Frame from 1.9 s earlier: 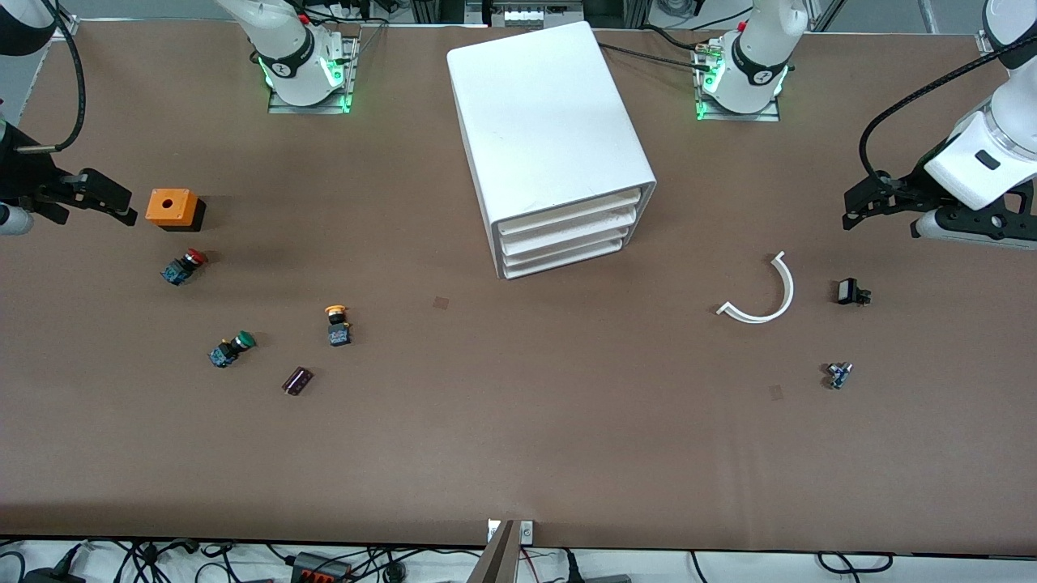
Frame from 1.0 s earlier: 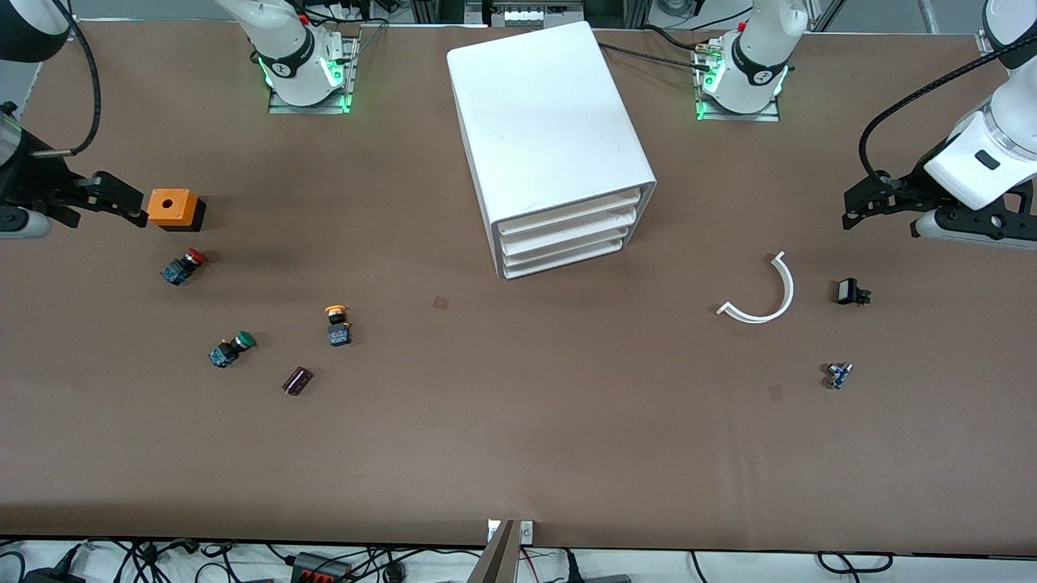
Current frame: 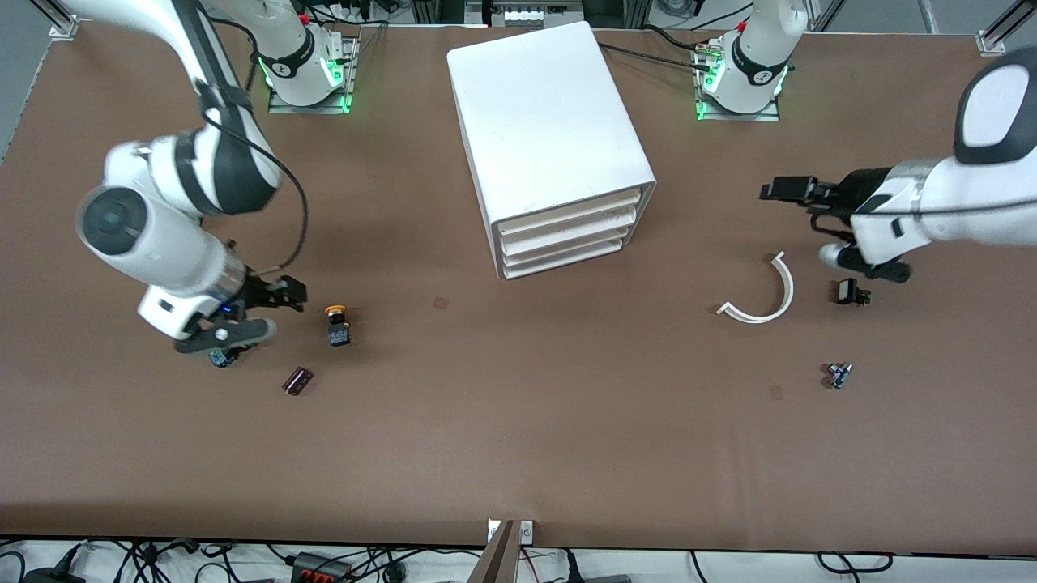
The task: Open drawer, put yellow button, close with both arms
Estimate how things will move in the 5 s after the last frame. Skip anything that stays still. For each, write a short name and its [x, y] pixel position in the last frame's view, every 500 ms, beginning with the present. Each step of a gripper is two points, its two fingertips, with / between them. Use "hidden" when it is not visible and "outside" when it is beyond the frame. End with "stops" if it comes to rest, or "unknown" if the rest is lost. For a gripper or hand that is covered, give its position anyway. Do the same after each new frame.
yellow push button: [339, 325] [339, 325] [339, 325] [339, 325] [339, 325] [336, 335] [319, 342] [309, 339] [373, 306] [470, 287] [555, 264]
white cabinet drawer: [553, 141] [553, 141] [553, 141] [553, 141] [553, 141] [553, 141] [560, 171] [575, 216] stops
robot's left gripper: [763, 193]/[806, 206] [686, 206]/[710, 227] [632, 217]/[638, 244] [609, 200]/[612, 224] [603, 198]/[604, 218] [595, 200]/[595, 204] [601, 220]/[601, 225] [623, 275]/[623, 280] [644, 273]/[650, 295] [694, 260]/[725, 277] [782, 272]/[839, 284]
robot's right gripper: [246, 319]/[297, 308] [294, 331]/[339, 321] [307, 333]/[350, 324] [316, 333]/[358, 325] [323, 332]/[356, 326] [328, 339]/[346, 336] [308, 351]/[329, 347] [295, 352]/[319, 347] [364, 329]/[389, 320] [470, 293]/[495, 283] [549, 273]/[573, 264]

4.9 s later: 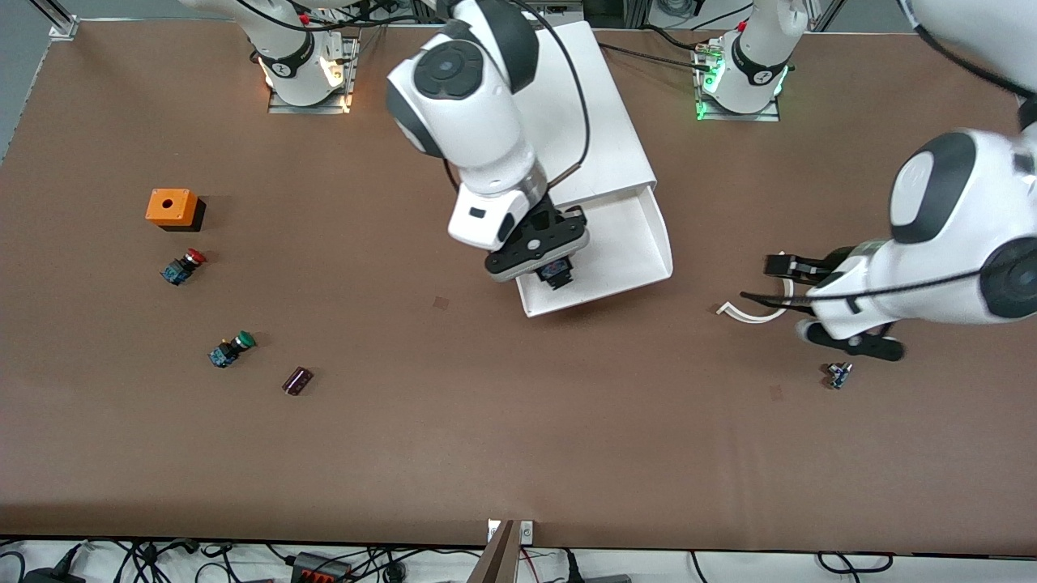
yellow push button: [553, 264] [570, 261] [569, 264] [569, 266] [569, 267] [569, 267] [569, 267] [568, 266] [558, 236] [548, 203] hidden
white cabinet drawer: [577, 222] [577, 222] [577, 222] [577, 222] [577, 222] [577, 222] [577, 222] [576, 220] [567, 192] [557, 159] [553, 144]
robot's left gripper: [769, 269]/[823, 282] [836, 284]/[899, 291] [837, 286]/[900, 292] [835, 285]/[897, 292] [808, 291]/[870, 297] [697, 326]/[751, 326] [600, 329]/[651, 325] [585, 318]/[634, 312] [566, 276]/[614, 271] [559, 246]/[607, 244] [554, 230]/[601, 229]
robot's right gripper: [542, 276]/[566, 266] [558, 271]/[581, 264] [558, 273]/[580, 267] [549, 268]/[598, 257] [471, 292]/[528, 288] [300, 335]/[359, 334] [180, 331]/[241, 328] [101, 314]/[165, 315] [25, 270]/[93, 276] [50, 246]/[114, 250] [59, 231]/[123, 234]

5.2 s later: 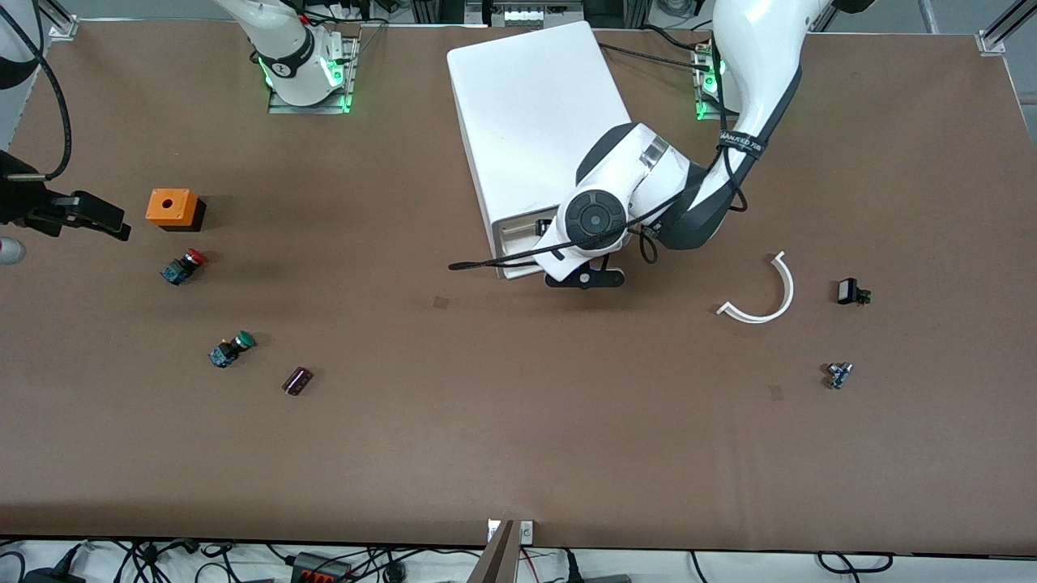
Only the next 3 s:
robot's left gripper: [554, 229]/[601, 228] [589, 256]/[640, 252] [702, 296]/[759, 295] [805, 264]/[870, 270] [839, 237]/[903, 244] [840, 228]/[904, 235] [840, 224]/[905, 231]

